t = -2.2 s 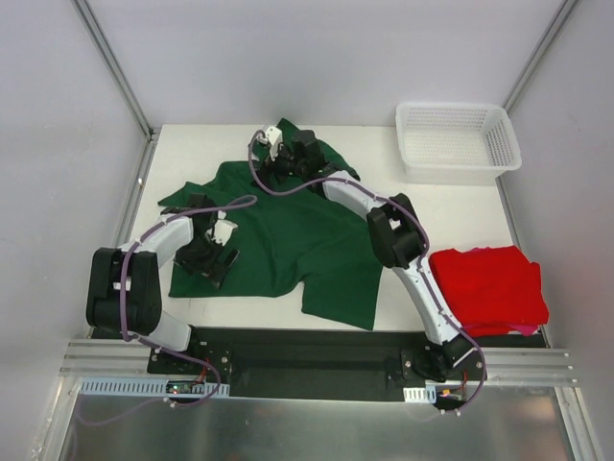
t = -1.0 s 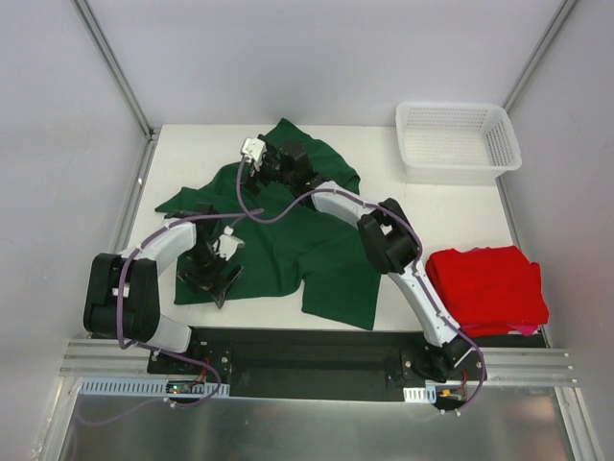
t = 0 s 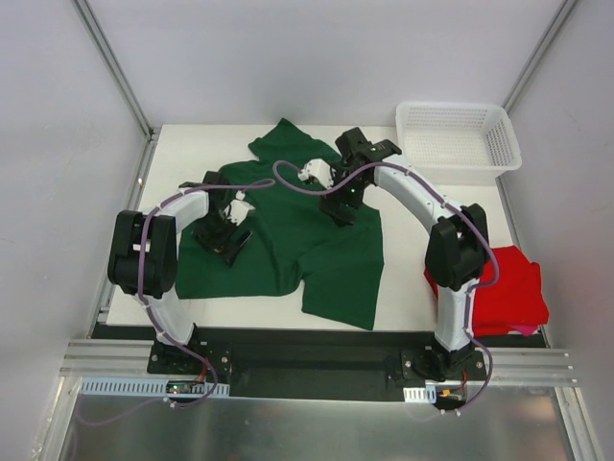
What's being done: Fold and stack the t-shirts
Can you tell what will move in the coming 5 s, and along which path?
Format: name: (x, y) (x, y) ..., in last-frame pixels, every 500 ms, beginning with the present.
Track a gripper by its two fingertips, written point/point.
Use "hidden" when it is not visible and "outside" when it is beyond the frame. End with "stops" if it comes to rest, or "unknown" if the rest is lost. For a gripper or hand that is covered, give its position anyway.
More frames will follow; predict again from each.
dark green t-shirt: (285, 232) (282, 234) (280, 236) (279, 236) (277, 236) (275, 236) (267, 238) (267, 238) (267, 238) (270, 239) (275, 239)
robot's left gripper: (209, 248)/(231, 265) (204, 270)/(228, 285) (186, 289)/(214, 297) (168, 234)/(198, 242) (192, 240)/(215, 250) (189, 257)/(213, 265) (169, 273)/(196, 278) (147, 191)/(177, 197) (173, 211)/(199, 216) (182, 210)/(206, 217) (182, 187)/(206, 198)
robot's right gripper: (338, 225)/(343, 198) (341, 229)/(345, 204) (345, 221)/(346, 194) (346, 218)/(346, 191) (345, 219)/(346, 192) (345, 218)/(346, 191) (341, 218)/(343, 191) (326, 197)/(332, 169) (306, 195)/(311, 168) (317, 204)/(318, 176) (331, 208)/(332, 180)

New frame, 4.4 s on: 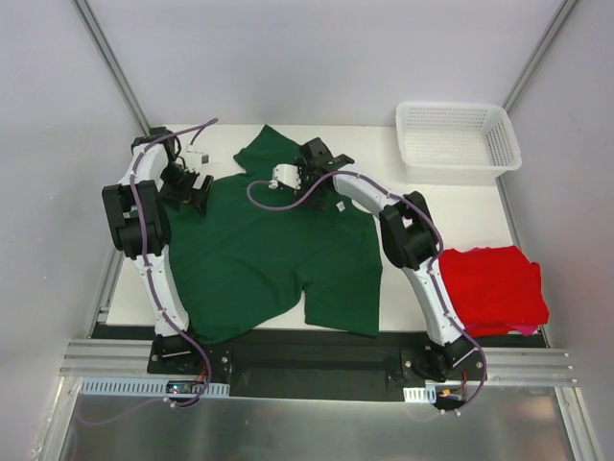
dark green t-shirt: (269, 239) (274, 239) (279, 239) (280, 239) (277, 238) (277, 238) (277, 238) (278, 236) (282, 233) (295, 229) (306, 226)
robot's left gripper: (179, 209)/(205, 215) (182, 194)/(205, 202) (189, 178)/(211, 193) (186, 189)/(210, 203) (187, 236)/(213, 245) (200, 263)/(226, 265) (196, 268)/(223, 271) (179, 245)/(208, 251) (175, 230)/(203, 238) (168, 221)/(197, 230) (161, 190)/(191, 199)
robot's right gripper: (315, 203)/(316, 176) (326, 206)/(328, 179) (355, 209)/(359, 183) (344, 173)/(352, 144) (332, 178)/(339, 152) (332, 175)/(336, 148) (334, 176)/(338, 149) (348, 169)/(351, 143) (356, 169)/(359, 143) (380, 171)/(383, 144) (389, 173)/(395, 146)

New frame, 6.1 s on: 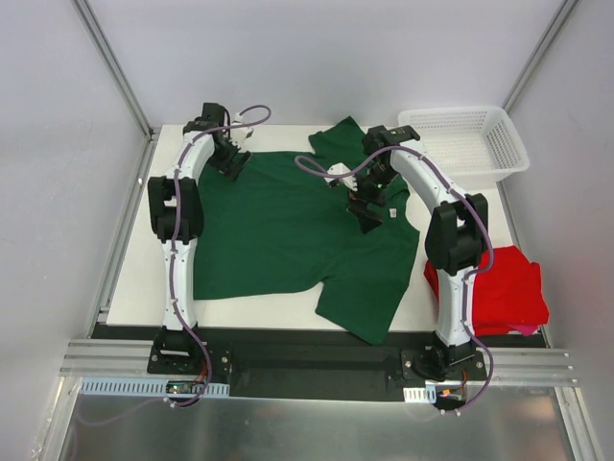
dark green t-shirt: (308, 226) (308, 225) (298, 220) (290, 217) (290, 217) (290, 217) (290, 217) (290, 217) (287, 216) (283, 214) (281, 214)
robot's left gripper: (213, 163)/(235, 179) (219, 156)/(238, 177) (212, 145)/(228, 169) (189, 149)/(210, 171) (194, 154)/(222, 175) (195, 208)/(221, 227) (203, 215)/(228, 234) (199, 232)/(221, 251) (185, 233)/(208, 252) (173, 225)/(196, 244) (173, 230)/(197, 249)
robot's right gripper: (364, 232)/(362, 209) (361, 229)/(358, 206) (362, 231)/(360, 208) (368, 225)/(371, 201) (354, 187)/(362, 160) (351, 165)/(358, 139) (355, 159)/(362, 132) (380, 152)/(386, 125) (382, 162)/(387, 136) (372, 161)/(380, 136) (350, 165)/(361, 138)

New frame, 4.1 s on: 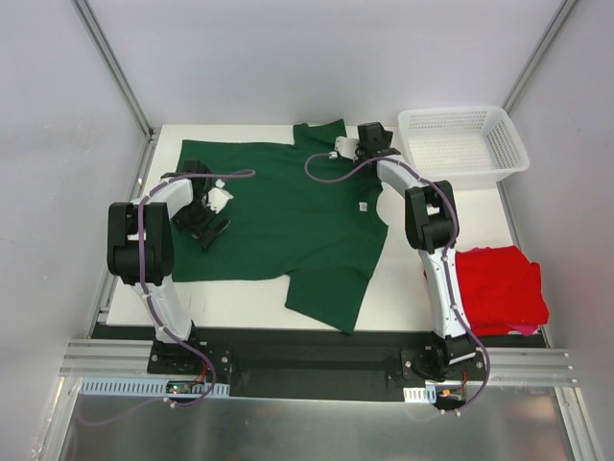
robot's left gripper: (180, 231)/(203, 250) (173, 224)/(196, 244) (171, 230)/(195, 249) (166, 192)/(195, 210) (166, 193)/(196, 211) (166, 193)/(196, 211) (193, 171)/(219, 188) (252, 162)/(272, 184) (264, 167)/(282, 190) (276, 170)/(292, 195) (275, 169)/(292, 194)
robot's right gripper: (381, 164)/(387, 138) (365, 161)/(374, 135) (348, 173)/(358, 147) (349, 185)/(357, 159) (355, 177)/(359, 150) (367, 173)/(372, 147) (357, 226)/(373, 197) (362, 291)/(375, 268) (360, 274)/(375, 249) (359, 282)/(373, 257) (358, 283)/(371, 259)

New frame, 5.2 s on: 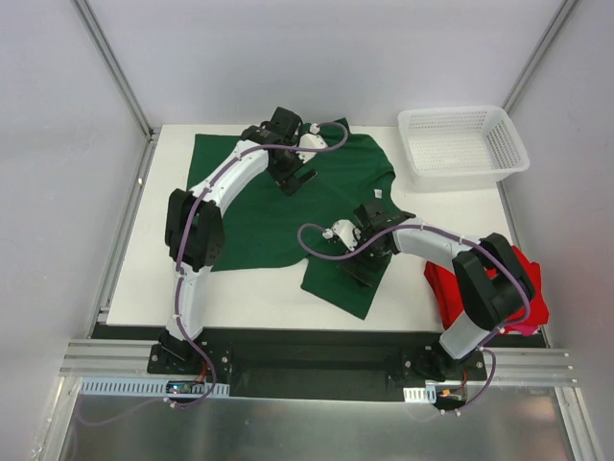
robot's left gripper: (276, 168)/(293, 193) (277, 164)/(294, 190) (286, 167)/(301, 192) (309, 189)/(320, 214) (302, 194)/(313, 218) (301, 192)/(311, 217) (301, 192)/(311, 217) (301, 191)/(311, 217) (301, 191)/(310, 217) (298, 196)/(308, 222) (296, 191)/(307, 217)
robot's right gripper: (360, 285)/(372, 260) (365, 291)/(375, 266) (366, 294)/(375, 269) (366, 295)/(375, 270) (365, 298)/(374, 273) (365, 300)/(373, 275) (350, 302)/(357, 278) (349, 322)/(355, 299) (352, 325)/(358, 301) (370, 331)/(374, 307) (366, 317)/(371, 292)

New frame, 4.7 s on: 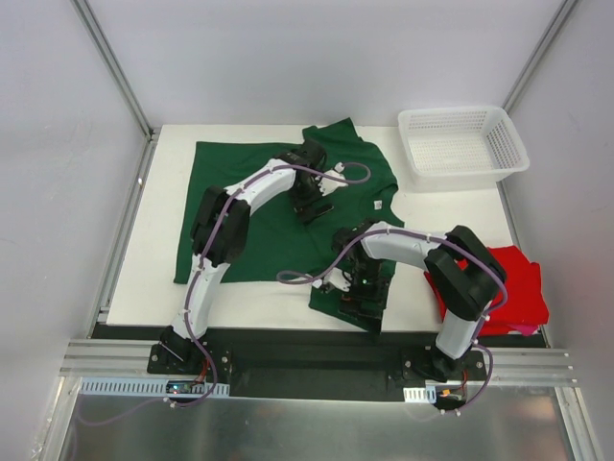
robot's left gripper: (297, 198)/(307, 223) (295, 175)/(308, 202) (244, 194)/(262, 218) (222, 229)/(242, 252) (246, 227)/(263, 252) (253, 205)/(270, 229) (246, 209)/(264, 234) (241, 208)/(259, 234) stops
robot's right gripper: (377, 333)/(382, 309) (364, 302)/(371, 276) (374, 250)/(386, 223) (378, 235)/(390, 208) (386, 238)/(399, 211) (382, 295)/(388, 262) (383, 305)/(385, 273) (370, 309)/(371, 276) (364, 323)/(363, 291) (360, 334)/(358, 303) (356, 337)/(352, 307)

